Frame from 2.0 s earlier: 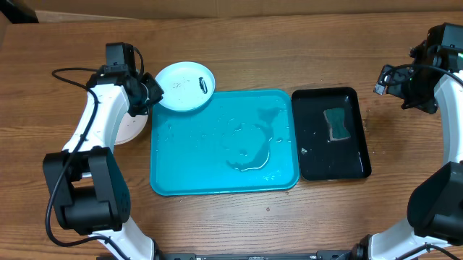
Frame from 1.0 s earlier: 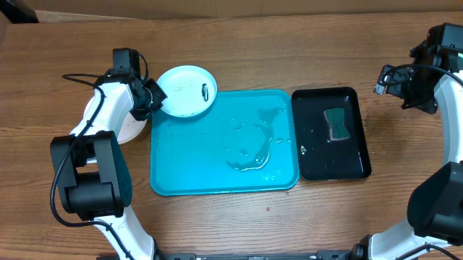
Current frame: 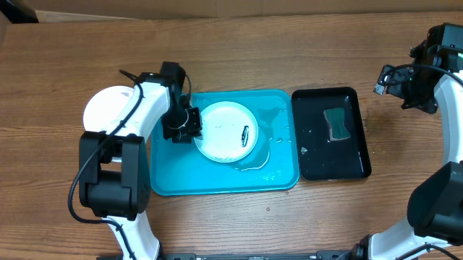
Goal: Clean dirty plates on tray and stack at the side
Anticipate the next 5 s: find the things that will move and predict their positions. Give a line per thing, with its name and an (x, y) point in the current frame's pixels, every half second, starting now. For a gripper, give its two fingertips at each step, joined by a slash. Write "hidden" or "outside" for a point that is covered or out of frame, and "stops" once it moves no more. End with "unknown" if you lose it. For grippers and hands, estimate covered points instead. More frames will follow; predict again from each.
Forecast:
robot's left gripper: (190, 141)/(200, 138) (189, 117)/(195, 117) (192, 118)/(197, 119) (194, 121)/(199, 121) (195, 135)/(195, 135) stops
robot's right gripper: (376, 91)/(412, 103) (376, 91)/(412, 103) (376, 91)/(412, 103) (376, 91)/(412, 103) (376, 91)/(412, 103) (362, 88)/(394, 102) (338, 120)/(357, 124) (331, 124)/(352, 125) (329, 125)/(346, 125) (330, 130)/(343, 130) (328, 131)/(344, 130)

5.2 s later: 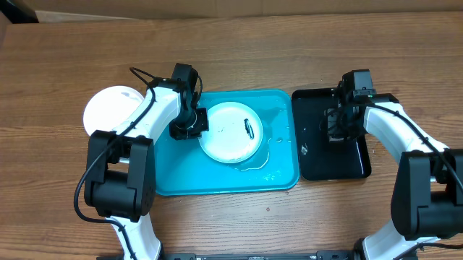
green sponge: (336, 124) (334, 124) (333, 125) (333, 128) (335, 127) (337, 124) (336, 117) (315, 115) (287, 95) hidden hidden
robot's right gripper: (330, 131)/(342, 130) (334, 132)/(334, 132) (332, 128)/(332, 128) (332, 133)/(332, 133) (332, 133)/(333, 133) (339, 126)/(339, 126) (332, 124)/(333, 124) (333, 111)/(333, 111) (266, 103)/(266, 103) (247, 121)/(247, 121) (250, 129)/(250, 129)

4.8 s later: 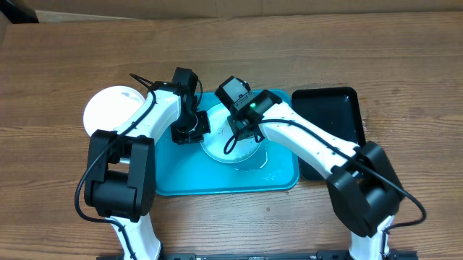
green sponge: hidden hidden hidden (250, 128) (257, 121) (265, 113) (273, 104) (251, 117) (247, 122) (242, 126) (231, 140)
robot's right gripper: (250, 127)/(250, 127) (250, 129)/(250, 129) (253, 128)/(253, 128) (255, 131)/(255, 131) (238, 138)/(238, 138) (236, 115)/(236, 115) (273, 108)/(273, 108) (247, 124)/(247, 124) (249, 127)/(249, 127) (248, 129)/(248, 129) (235, 145)/(235, 145)

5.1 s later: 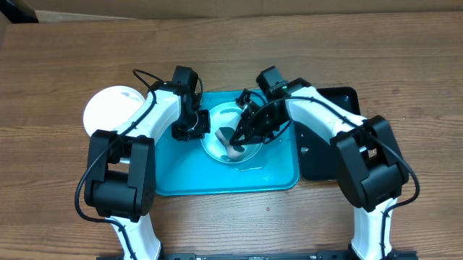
light blue plate: (232, 132) (232, 133) (233, 133) (234, 132) (234, 132) (235, 132) (235, 130) (242, 111) (294, 102) (331, 103) (356, 107)
green sponge: (229, 142) (243, 118) (258, 110) (320, 118) (322, 128) (321, 130) (321, 129) (321, 129) (321, 129) hidden (321, 129)
robot's left gripper: (201, 137)/(202, 137) (201, 137)/(201, 137) (201, 137)/(201, 137) (203, 135)/(203, 135) (203, 134)/(204, 134) (203, 137)/(205, 137) (204, 138)/(204, 138) (205, 106)/(205, 106) (263, 97)/(264, 97) (301, 95)/(302, 95) (338, 101)/(338, 101)
robot's right gripper: (233, 145)/(233, 145) (247, 118)/(247, 118) (261, 114)/(261, 114) (324, 122)/(325, 122) (316, 130)/(329, 132) (335, 100)/(356, 105) (382, 96)/(415, 110) (386, 92)/(419, 106) stops

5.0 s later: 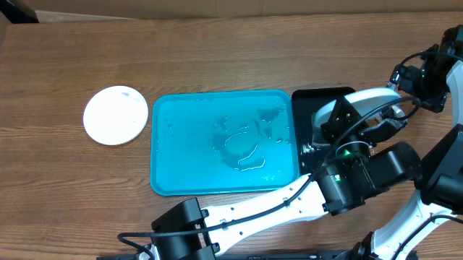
light blue plate: (357, 107) (350, 104) (345, 115) (336, 132) (271, 92) (163, 82) (102, 98) (106, 107) (115, 114) stops
robot's left gripper: (338, 100)/(338, 100) (335, 98)/(335, 98) (329, 108)/(329, 108) (301, 117)/(301, 117) (231, 94)/(231, 94) (128, 97)/(129, 96) (76, 118)/(76, 118) (82, 128)/(82, 128) (84, 129)/(100, 113) (124, 113)/(148, 97) (152, 110)/(180, 98)

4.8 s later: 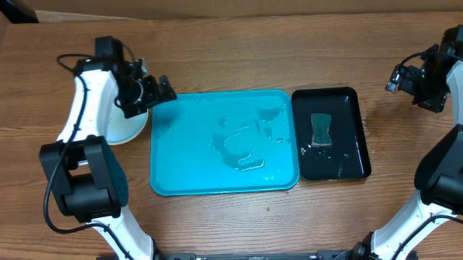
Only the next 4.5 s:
robot's right gripper: (386, 92)/(419, 106) (386, 92)/(419, 106) (386, 91)/(419, 105) (372, 48)/(422, 51) (399, 129)/outside (360, 128)/(415, 116) (342, 140)/(388, 130) (334, 144)/(376, 135) (327, 151)/(365, 142) (327, 151)/(365, 142)

